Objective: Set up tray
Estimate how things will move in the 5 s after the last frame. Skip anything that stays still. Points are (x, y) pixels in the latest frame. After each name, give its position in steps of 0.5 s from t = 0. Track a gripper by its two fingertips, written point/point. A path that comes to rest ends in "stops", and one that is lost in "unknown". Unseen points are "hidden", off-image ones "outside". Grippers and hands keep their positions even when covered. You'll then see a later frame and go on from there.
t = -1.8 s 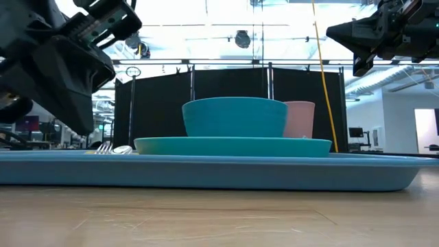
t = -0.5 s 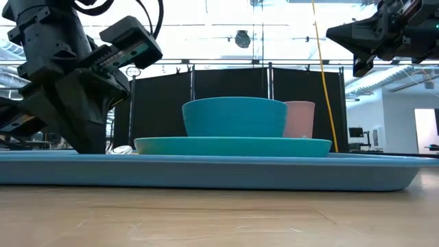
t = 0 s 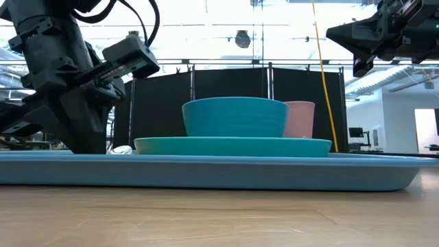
left gripper: (88, 167)/(103, 163) (77, 167)/(93, 164) (66, 167)/(82, 164) (66, 162)/(78, 160) (59, 162)/(70, 160) (56, 164)/(67, 161) (62, 163)/(73, 161) (58, 165)/(69, 163) (71, 161)/(82, 160) (63, 165)/(74, 163) (62, 166)/(73, 164)

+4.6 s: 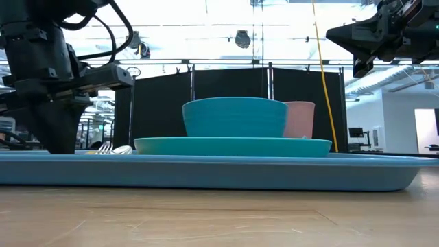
left gripper: (61, 166)/(72, 164) (62, 166)/(73, 164) (64, 166)/(74, 164) (65, 166)/(75, 164) (67, 168)/(78, 166) (70, 167)/(80, 165) (71, 156)/(81, 154) (73, 146)/(81, 144) (39, 152)/(49, 149) (23, 166)/(36, 164) (35, 170)/(48, 168)

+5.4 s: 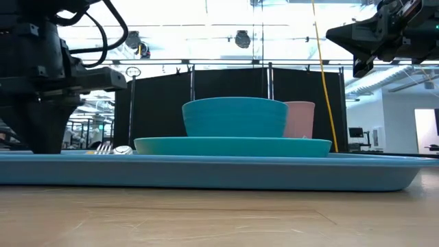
metal fork: (102, 152) (97, 152) (94, 152) (93, 152) (93, 152) (93, 152) (93, 152) (93, 152) (95, 152) (99, 152) (101, 152)
yellow napkin: (93, 156) (88, 156) (76, 154) (74, 154) (78, 155) (82, 156) (82, 156) (82, 156) (83, 156) (86, 156) (89, 156)
left gripper: (45, 168)/(57, 166) (58, 164)/(69, 162) (50, 156)/(66, 153) (46, 156)/(65, 152) (44, 162)/(65, 158) (43, 167)/(66, 163) (43, 168)/(63, 164) (43, 169)/(61, 165) (35, 170)/(52, 167) (11, 171)/(26, 169) (2, 172)/(7, 170)

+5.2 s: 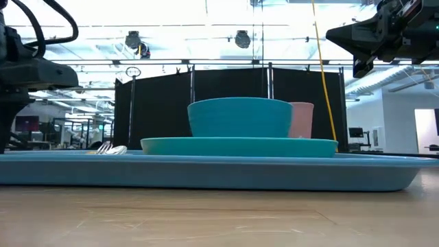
blue bowl: (241, 121) (241, 121) (241, 121) (241, 121) (241, 121) (240, 121) (238, 120) (233, 120) (227, 121) (222, 120) (221, 120)
teal plate: (239, 148) (239, 148) (239, 148) (239, 148) (239, 148) (238, 147) (236, 146) (230, 146) (221, 147) (216, 147) (215, 147)
left gripper: (0, 173)/(0, 170) (7, 163)/(14, 159) (14, 154)/(27, 148) (65, 131)/(84, 124) (120, 120)/(136, 115) (139, 125)/(156, 121) (145, 142)/(162, 137) (143, 148)/(160, 145) (135, 149)/(152, 145) (129, 148)/(148, 144) (127, 147)/(147, 143)

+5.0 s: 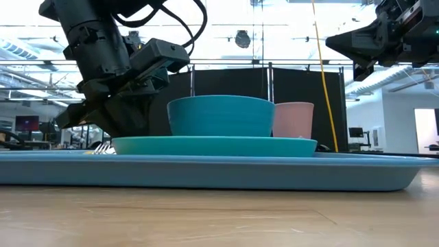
left gripper: (127, 147)/(147, 143) (129, 145)/(149, 141) (144, 137)/(155, 134) (157, 110)/(165, 106) (163, 97)/(169, 94) (169, 84)/(176, 81) (173, 85)/(179, 82) (176, 86)/(183, 84) (181, 91)/(188, 88) (185, 97)/(192, 94) (177, 105)/(186, 102)

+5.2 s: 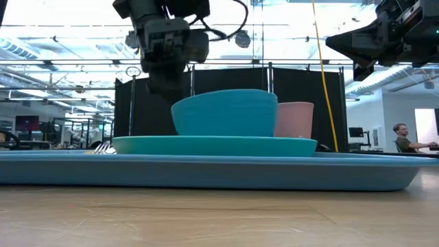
blue bowl: (225, 117) (230, 118) (234, 120) (235, 120) (231, 120) (226, 121) (224, 121) (224, 121) (221, 121) (216, 121) (210, 121)
left gripper: (173, 109)/(183, 106) (179, 108)/(188, 104) (184, 103)/(193, 100) (186, 105)/(196, 102) (181, 107)/(193, 105) (177, 108)/(189, 105) (179, 111)/(192, 108) (184, 115)/(198, 113) (183, 118)/(198, 115) (178, 117)/(193, 114) (174, 115)/(190, 112)

